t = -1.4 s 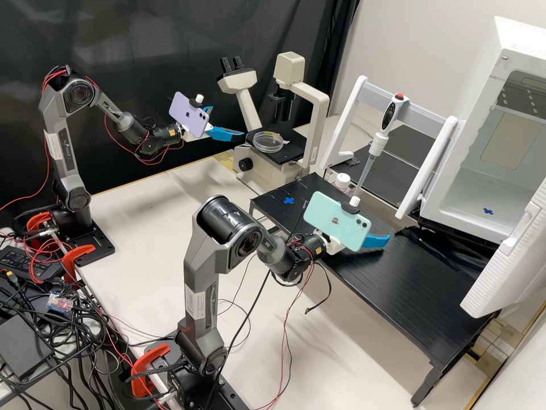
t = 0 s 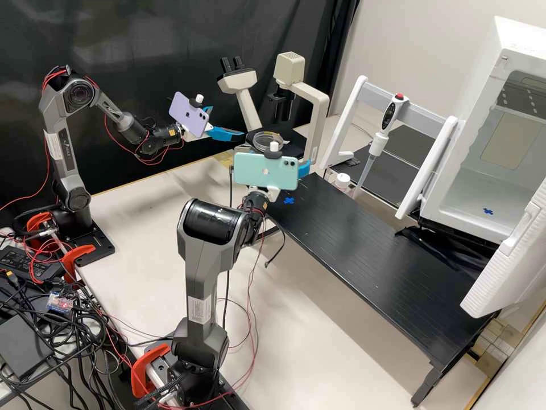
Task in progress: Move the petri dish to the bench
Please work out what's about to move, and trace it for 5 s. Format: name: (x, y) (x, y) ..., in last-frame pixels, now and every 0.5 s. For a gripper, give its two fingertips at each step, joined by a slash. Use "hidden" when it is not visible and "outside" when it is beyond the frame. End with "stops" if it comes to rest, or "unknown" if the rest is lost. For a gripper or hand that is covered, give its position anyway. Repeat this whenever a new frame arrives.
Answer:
robot's right gripper: (309, 162)/(253, 151) (284, 128)/(230, 130) (298, 123)/(246, 121) (297, 132)/(246, 127) (292, 144)/(242, 134) (294, 145)/(245, 134) (300, 146)/(250, 138) (286, 142)/(262, 138) stops

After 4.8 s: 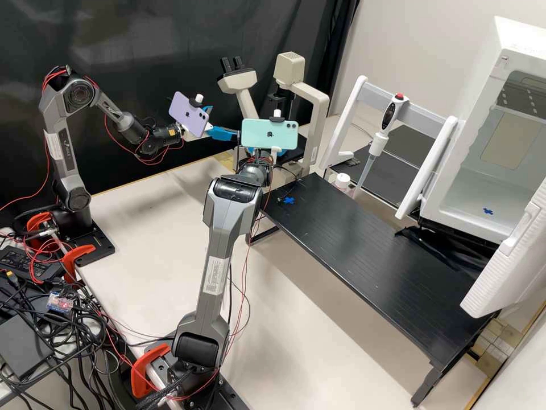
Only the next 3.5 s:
robot's right gripper: (284, 142)/(261, 138) (283, 141)/(259, 137) (280, 142)/(254, 141) (299, 180)/(272, 176) (300, 197)/(274, 192) (314, 204)/(258, 194) (312, 194)/(254, 185) (328, 171)/(264, 147)

